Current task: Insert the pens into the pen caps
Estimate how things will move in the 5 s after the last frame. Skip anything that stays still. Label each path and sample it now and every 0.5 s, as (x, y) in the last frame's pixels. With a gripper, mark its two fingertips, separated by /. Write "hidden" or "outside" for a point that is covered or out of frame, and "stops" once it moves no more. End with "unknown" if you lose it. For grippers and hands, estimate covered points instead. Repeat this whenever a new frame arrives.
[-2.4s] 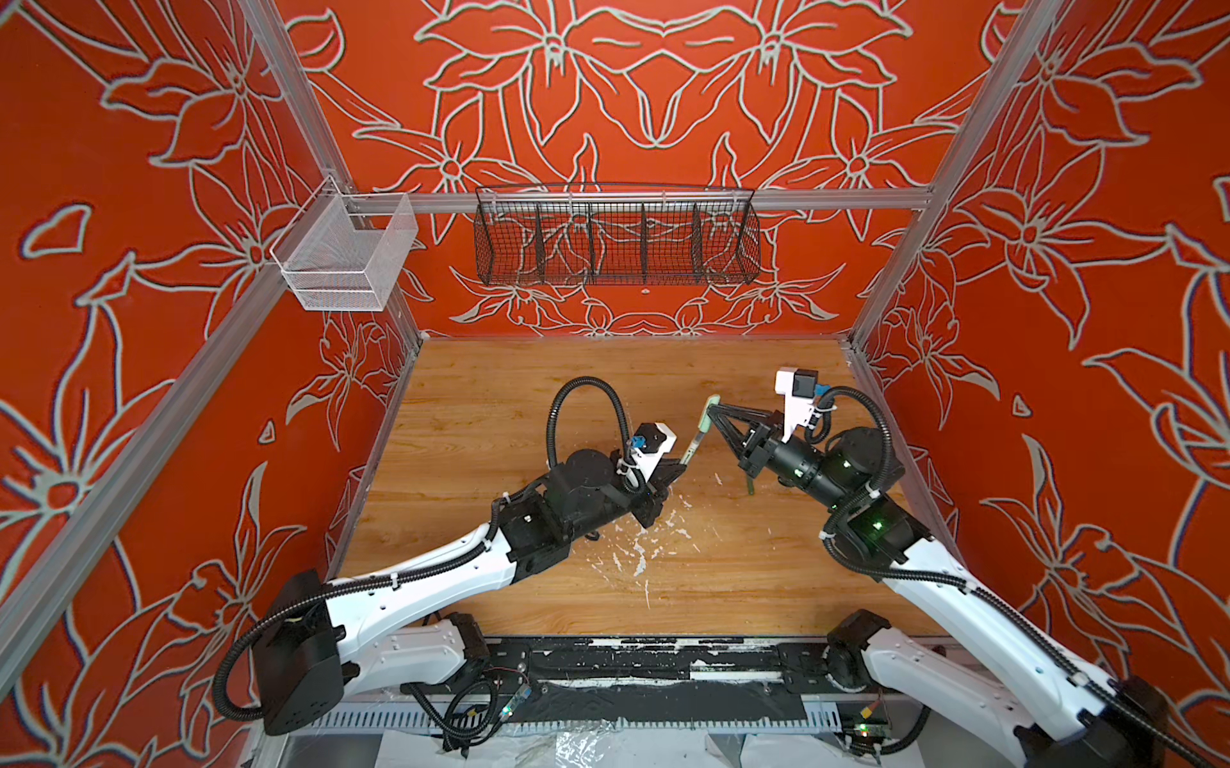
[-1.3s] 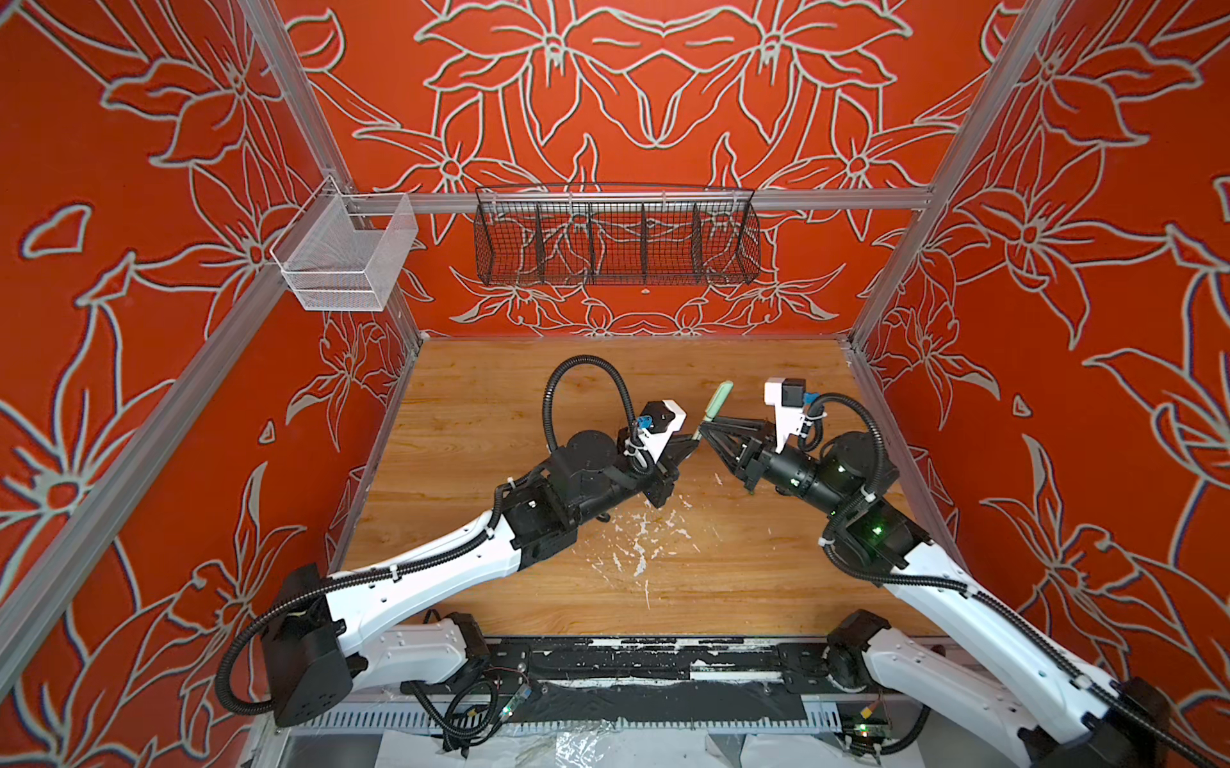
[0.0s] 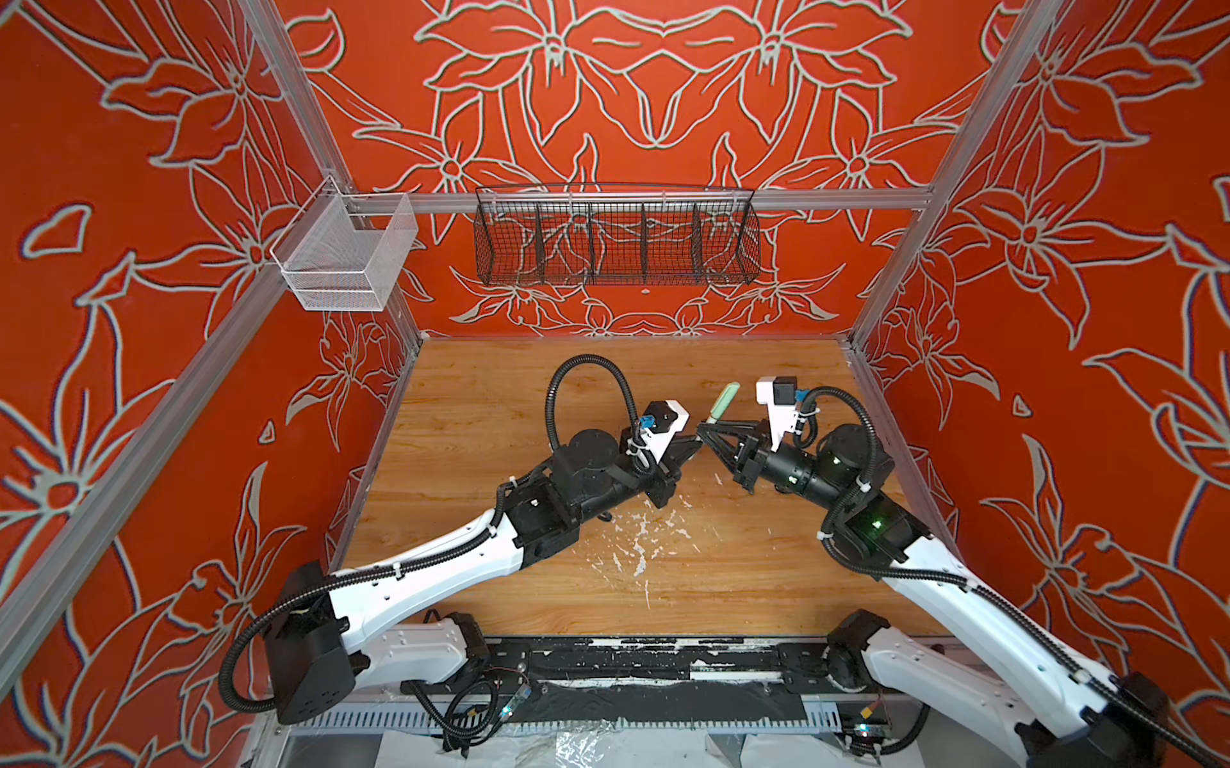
robot's right gripper: (697, 428)/(700, 425) (692, 424)/(694, 421) (686, 439)/(688, 435) (686, 443)/(689, 439) (686, 447)/(688, 443) (685, 444)/(688, 440) (684, 445)/(689, 437) (711, 432)/(720, 421) (704, 415)/(711, 404) (701, 407)/(704, 402) (704, 404)/(706, 401)

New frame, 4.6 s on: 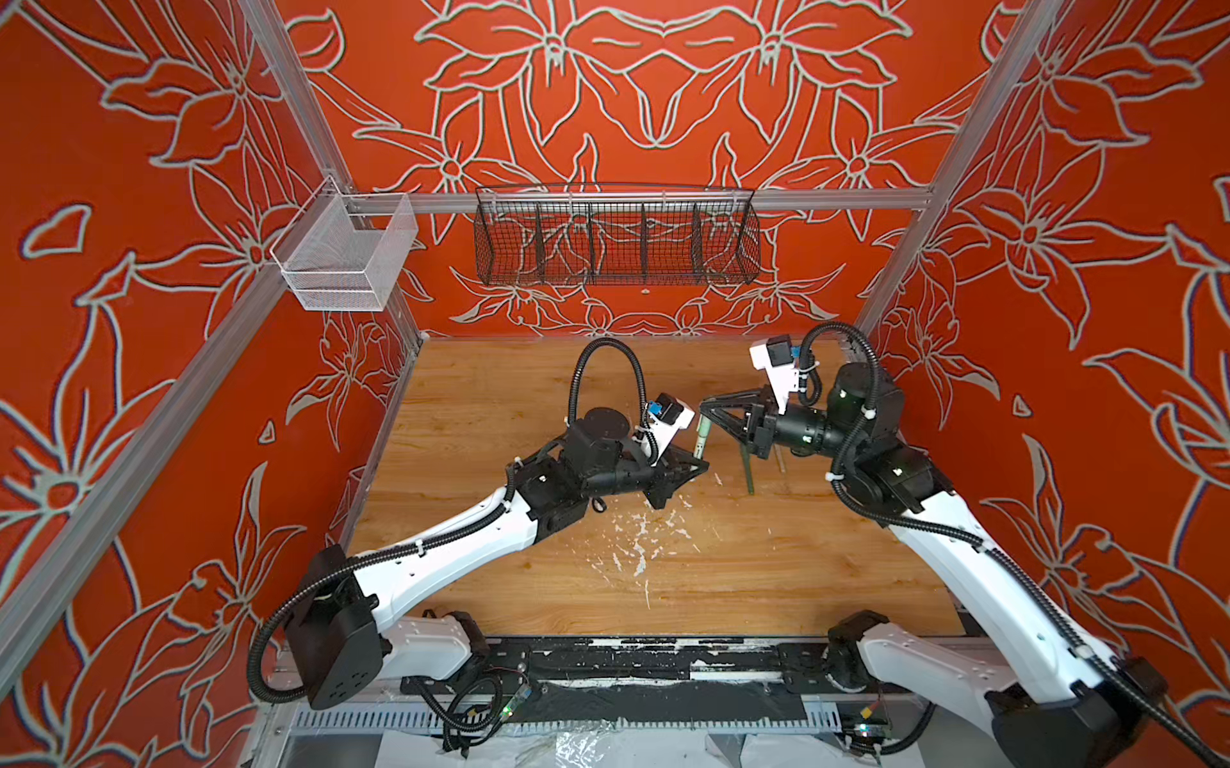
light green capped pen: (701, 436) (703, 434) (702, 437) (698, 502) (707, 485) (705, 474) (706, 474) (708, 472) (711, 468) (725, 456) (710, 500)
robot's left gripper: (703, 463)/(705, 466) (704, 456)/(706, 458) (699, 456)/(701, 458) (684, 365)/(685, 365) (683, 444)/(698, 452) (686, 497)/(704, 509) (697, 500)/(703, 503) (702, 505)/(704, 506) (703, 495)/(705, 496) (716, 470)/(718, 471) (707, 394)/(708, 394)
robot's right gripper: (701, 406)/(704, 403) (704, 404)/(707, 401) (703, 408)/(706, 406) (698, 477)/(701, 477) (714, 443)/(717, 444) (711, 440)/(713, 441) (711, 439)/(714, 439) (713, 437)/(716, 438) (716, 433)/(719, 434) (735, 424)/(738, 425) (720, 467)/(723, 469)

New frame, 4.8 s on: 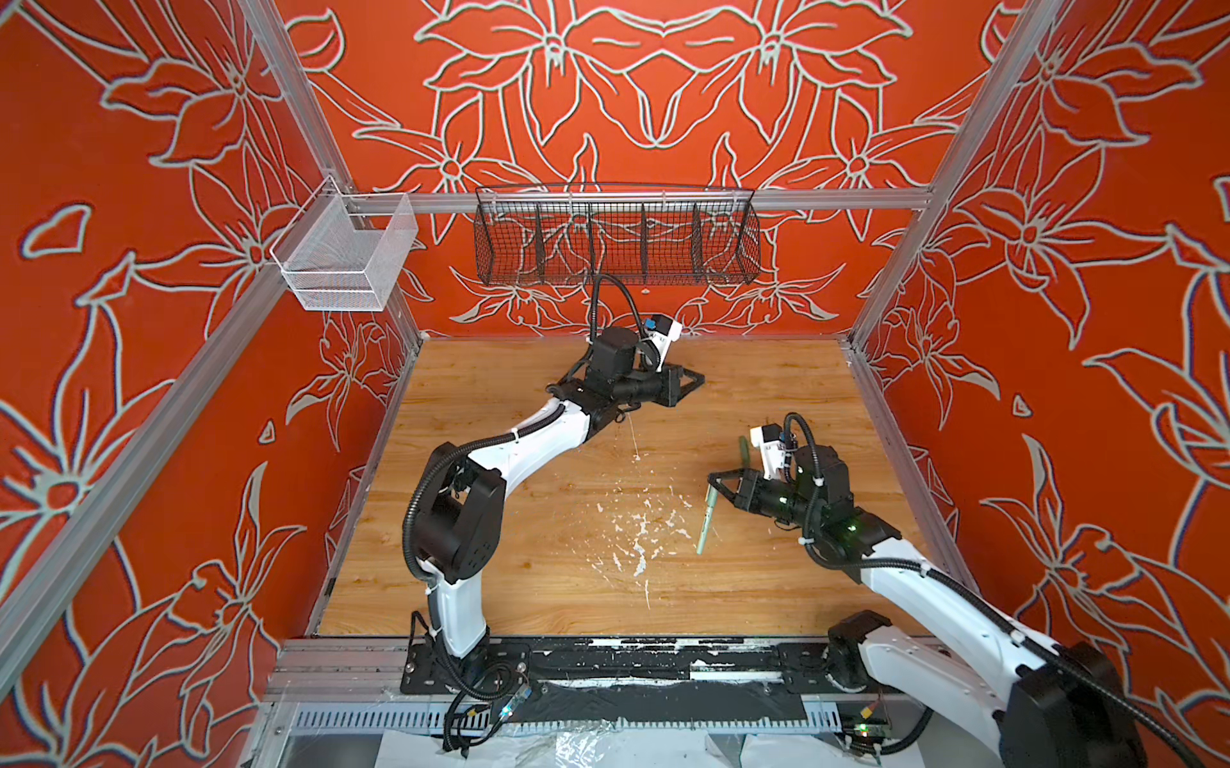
light green capped pen: (707, 516) (713, 474) (713, 473) (716, 472) (721, 472) (719, 470) (716, 469) (714, 471) (713, 472) (714, 467) (722, 453)
robot's left gripper: (705, 382)/(706, 382) (693, 478)/(712, 491) (693, 495)/(711, 507) (708, 494)/(716, 499) (715, 500)/(716, 500) (717, 498)/(718, 498) (708, 498)/(708, 499) (708, 498)/(708, 499) (708, 499)/(709, 500) (706, 494)/(708, 494) (723, 466)/(724, 467)
robot's right gripper: (710, 477)/(713, 478) (719, 437)/(722, 438) (715, 438)/(718, 439) (721, 438)/(724, 439) (727, 437)/(730, 438) (731, 436)/(739, 438) (743, 425)/(756, 428) (729, 432)/(740, 433) (717, 438)/(724, 438) (719, 436)/(722, 436) (732, 414)/(735, 414)

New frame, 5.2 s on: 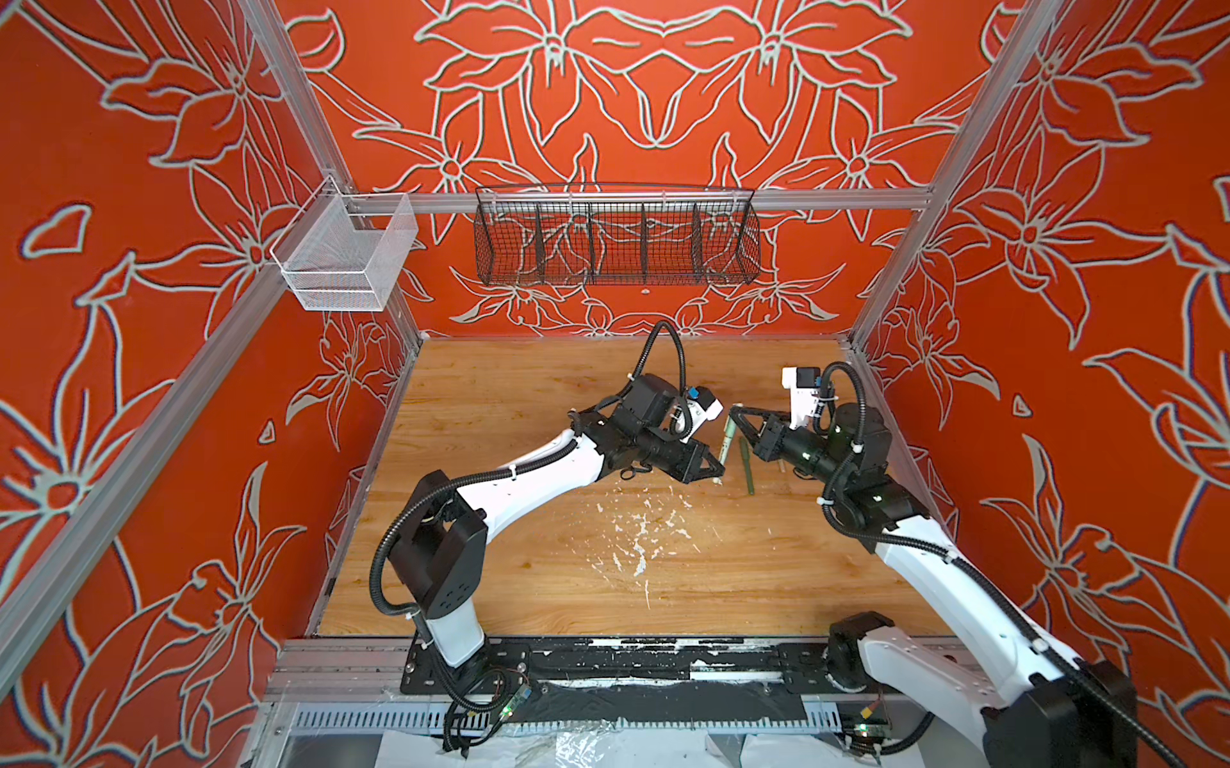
light green capped pen: (725, 447) (718, 491) (709, 476) (713, 468) (717, 465) (731, 452) (742, 443) (742, 440) (723, 457) (718, 463) (719, 479)
robot's left gripper: (718, 465)/(720, 466) (712, 367)/(713, 367) (684, 494)/(703, 508) (703, 491)/(716, 499) (716, 489)/(719, 490) (729, 472)/(731, 472) (743, 462)/(745, 463) (742, 449)/(744, 450) (681, 430)/(705, 434) (596, 446)/(638, 451) (492, 480)/(542, 473)
robot's right gripper: (729, 415)/(732, 415) (714, 471)/(717, 472) (715, 438)/(718, 439) (718, 435)/(721, 436) (722, 431)/(724, 432) (736, 419)/(739, 419) (752, 414)/(755, 415) (751, 414)/(754, 415) (712, 430)/(716, 431) (718, 426)/(722, 426) (712, 452)/(716, 452)

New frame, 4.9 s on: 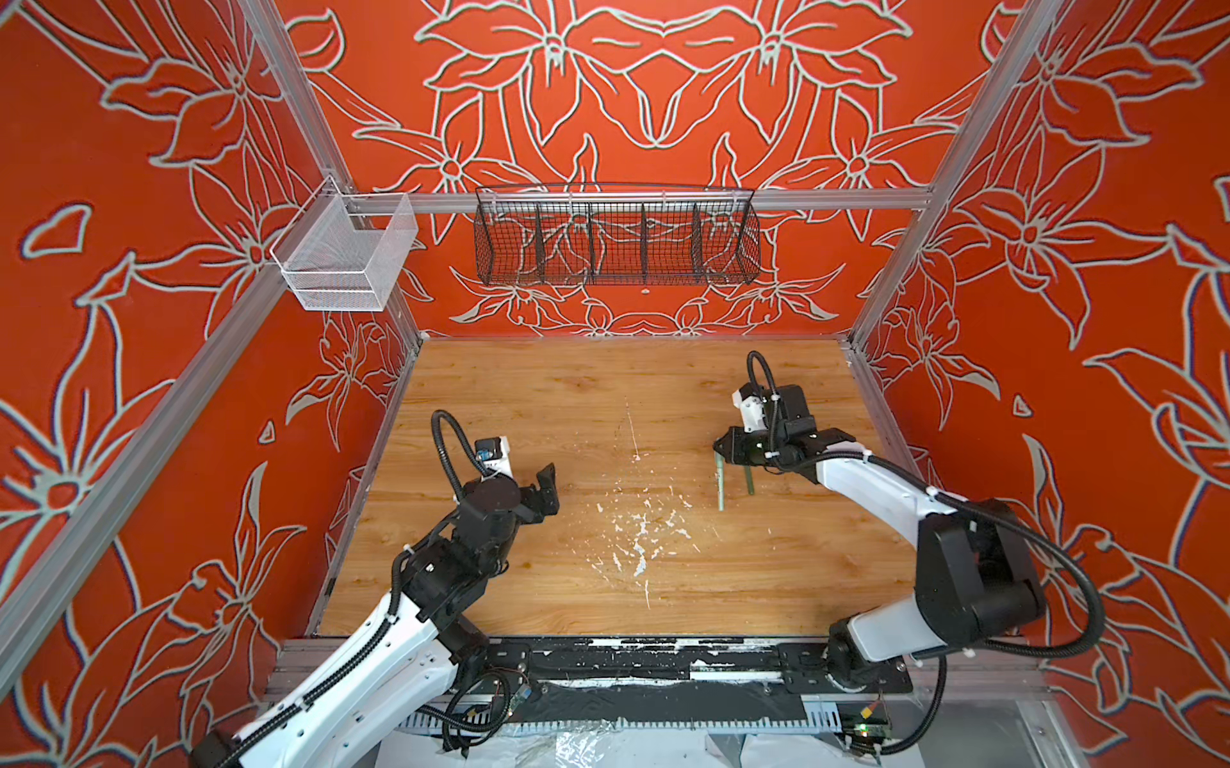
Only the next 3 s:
robot's left gripper: (502, 472)/(552, 467) (473, 489)/(525, 480) (470, 491)/(522, 481) (460, 476)/(510, 462) (458, 471)/(506, 463) (472, 453)/(517, 448) (478, 458)/(522, 455)
robot's right gripper: (715, 446)/(719, 446) (707, 455)/(711, 455) (702, 452)/(713, 453) (727, 412)/(749, 412) (795, 473)/(830, 477) (778, 460)/(826, 462) (780, 450)/(828, 452)

